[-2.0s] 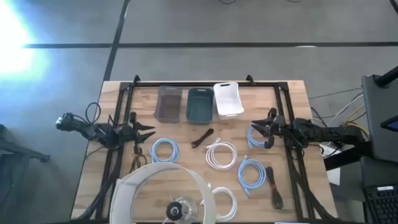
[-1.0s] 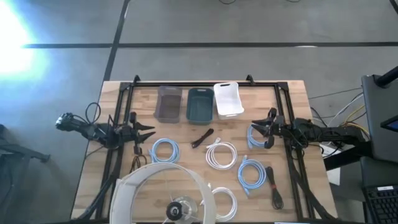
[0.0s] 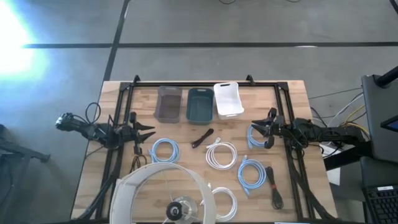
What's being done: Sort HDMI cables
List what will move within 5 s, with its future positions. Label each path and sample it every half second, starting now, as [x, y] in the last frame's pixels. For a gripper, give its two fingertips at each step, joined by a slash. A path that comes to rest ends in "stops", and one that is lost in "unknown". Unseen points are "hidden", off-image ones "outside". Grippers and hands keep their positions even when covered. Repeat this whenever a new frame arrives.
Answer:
robot's left gripper: [155, 129]/[156, 133] [155, 129]/[156, 133] [155, 129]/[156, 133] [155, 129]/[156, 133] [155, 129]/[156, 133] [155, 129]/[156, 133] [155, 128]/[156, 132] [155, 128]/[155, 132] [153, 124]/[153, 128] [150, 118]/[151, 122] [159, 125]/[161, 131]
robot's right gripper: [251, 125]/[252, 122] [251, 125]/[252, 122] [251, 125]/[252, 122] [251, 125]/[252, 122] [251, 125]/[252, 122] [251, 125]/[252, 122] [251, 124]/[252, 122] [252, 124]/[252, 121] [254, 126]/[254, 121] [255, 124]/[255, 117] [232, 129]/[233, 123]

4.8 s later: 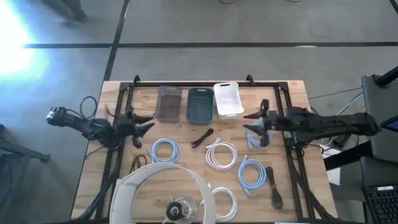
coiled blue cable: [164, 152] [164, 152] [164, 152] [165, 151] [175, 144] [177, 119] [171, 98] [167, 95] [168, 98] [168, 100] [168, 101]
robot's left gripper: [155, 120]/[157, 125] [160, 133]/[163, 139] [166, 132]/[169, 138] [165, 135]/[168, 141] [170, 136]/[171, 137] [170, 106]/[172, 107] [156, 88]/[158, 89] [158, 91]/[160, 92] [158, 90]/[164, 94] [164, 84]/[171, 89] [171, 91]/[177, 97]
robot's right gripper: [241, 125]/[241, 119] [227, 130]/[227, 123] [221, 130]/[221, 125] [218, 134]/[219, 130] [218, 137]/[218, 133] [218, 135]/[218, 132] [218, 135]/[218, 132] [218, 135]/[219, 132] [218, 136]/[218, 132] [220, 135]/[220, 131] [241, 134]/[244, 129]

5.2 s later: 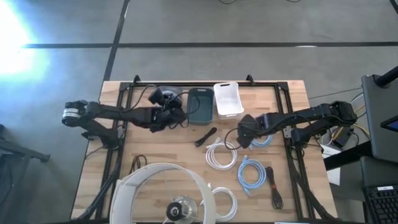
coiled blue cable: [259, 134] [259, 134] [259, 134] [257, 133] [251, 130] [241, 126] [234, 126] [221, 127] [219, 122] stops
robot's left gripper: [172, 94]/[178, 99] [174, 96]/[180, 101] [176, 98]/[181, 103] [176, 98]/[181, 103] [178, 105]/[184, 110] [191, 111]/[196, 116] [193, 112]/[198, 116] [201, 117]/[205, 122] [209, 123]/[210, 129] [212, 127]/[213, 133] [213, 129]/[213, 137]
robot's right gripper: [246, 134]/[250, 131] [251, 137]/[254, 135] [246, 139]/[250, 137] [246, 139]/[248, 138] [240, 137]/[240, 136] [238, 135]/[238, 135] [234, 137]/[234, 137] [219, 141]/[219, 140] [217, 132]/[217, 131] [215, 135]/[215, 134] [215, 135]/[215, 134]

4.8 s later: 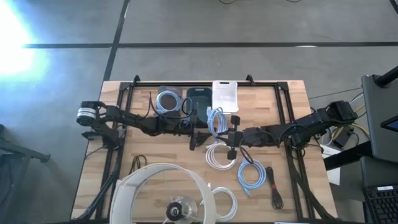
coiled blue cable: [217, 123] [215, 123] [215, 123] [214, 121] [206, 113] [176, 98] [171, 95] [170, 97] stops
robot's left gripper: [213, 127]/[213, 134] [213, 130]/[213, 138] [214, 130]/[214, 135] [213, 130]/[213, 132] [208, 123]/[208, 125] [180, 105]/[181, 107] [176, 102]/[177, 103] [173, 101]/[173, 102] [174, 105]/[174, 107] [172, 104]/[173, 108] [169, 107]/[171, 111]
robot's right gripper: [215, 135]/[215, 134] [214, 137]/[214, 136] [214, 137]/[214, 136] [214, 139]/[214, 133] [218, 139]/[219, 132] [221, 145]/[222, 138] stops

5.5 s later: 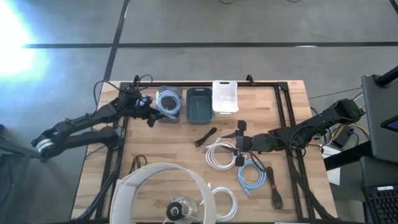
robot's left gripper: [160, 112]/[163, 115] [161, 105]/[161, 111] [169, 121]/[168, 127] [181, 135]/[180, 142] [197, 142]/[195, 149] [207, 146]/[205, 153] stops
robot's right gripper: [221, 145]/[222, 138] [221, 145]/[222, 138] [221, 145]/[222, 138] [221, 145]/[222, 138] [221, 145]/[222, 138] [221, 145]/[222, 138] [221, 145]/[222, 138] [221, 146]/[222, 138] [233, 149]/[234, 143] [247, 156]/[248, 149] [250, 163]/[251, 157]

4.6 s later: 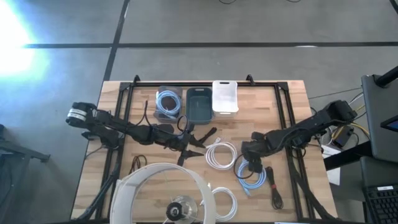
coiled blue cable: [251, 174] [250, 172] [244, 166] [233, 152] [223, 136] [221, 137] [221, 137] [221, 138] [221, 138] [217, 138] [215, 138]
robot's left gripper: [206, 147]/[204, 154] [206, 147]/[204, 154] [206, 147]/[204, 154] [207, 140]/[207, 147] [211, 136]/[213, 142] [214, 133]/[216, 138] [211, 130]/[213, 135] [212, 132]/[214, 137] [213, 136]/[214, 141] stops
robot's right gripper: [249, 160]/[250, 154] [251, 164]/[251, 158] [246, 161]/[246, 160] [233, 141]/[233, 141] [226, 126]/[226, 126] [225, 127]/[225, 127] [225, 128]/[225, 127] [224, 128]/[224, 128] [224, 128]/[225, 127] [221, 128]/[221, 128] [220, 130]/[220, 129]

